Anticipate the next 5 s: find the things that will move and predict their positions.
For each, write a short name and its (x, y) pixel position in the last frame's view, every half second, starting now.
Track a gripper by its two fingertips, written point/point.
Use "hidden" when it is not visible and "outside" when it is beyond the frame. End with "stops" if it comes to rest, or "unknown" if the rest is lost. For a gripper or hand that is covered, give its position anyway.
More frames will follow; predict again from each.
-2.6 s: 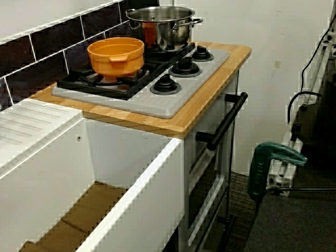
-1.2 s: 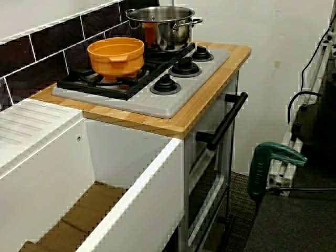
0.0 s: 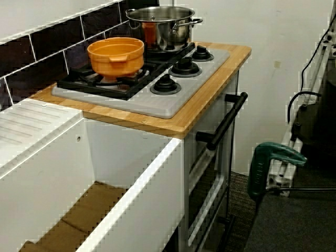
orange pot: (116, 57) (116, 57) (116, 57) (116, 57) (116, 57) (116, 57) (116, 57) (116, 58) (118, 56) (122, 51) (110, 25)
black robot gripper: outside outside outside (93, 40)/(118, 31) (93, 51)/(116, 41) (93, 61)/(114, 52) (96, 65)/(109, 59) (100, 67)/(105, 64) (102, 64)/(107, 61) (104, 57)/(108, 54) outside

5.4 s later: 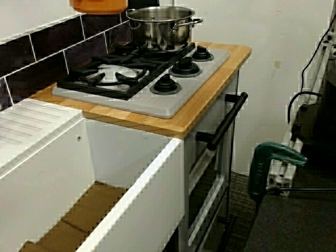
orange pot: (98, 0) (103, 0) (105, 6) (102, 20) (111, 41) (121, 60) (122, 61) stops
black robot gripper: outside outside outside (80, 23)/(86, 20) (90, 44)/(96, 41) (100, 64)/(106, 61) (96, 57)/(108, 51) (91, 51)/(110, 41) (103, 46)/(127, 37) (119, 41)/(147, 35) (134, 36)/(167, 33)

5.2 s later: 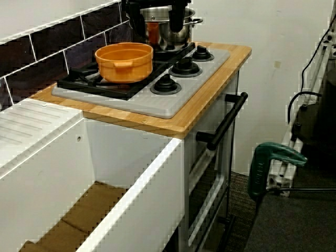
orange pot: (124, 62) (124, 62) (124, 62) (124, 62) (124, 62) (124, 62) (124, 62) (124, 62) (124, 62) (122, 64) (117, 66)
black robot gripper: (141, 35)/(175, 32) (140, 44)/(174, 41) (140, 53)/(174, 50) (137, 58)/(170, 55) (132, 61)/(164, 56) (135, 60)/(167, 55) (138, 59)/(171, 54) (141, 58)/(173, 53) (133, 62)/(164, 58) (135, 64)/(156, 62) (143, 67)/(149, 66)

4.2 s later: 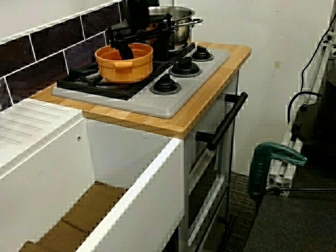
orange pot: (124, 62) (120, 65) (117, 61) (117, 49) (118, 37) (123, 24) (121, 12) (115, 4) (111, 0) hidden hidden
black robot gripper: (130, 63)/(160, 60) (138, 65)/(153, 64) (143, 61)/(149, 60) (143, 46)/(149, 45) (143, 31)/(149, 31) (148, 21)/(154, 20) (146, 7)/(153, 6) outside outside outside outside

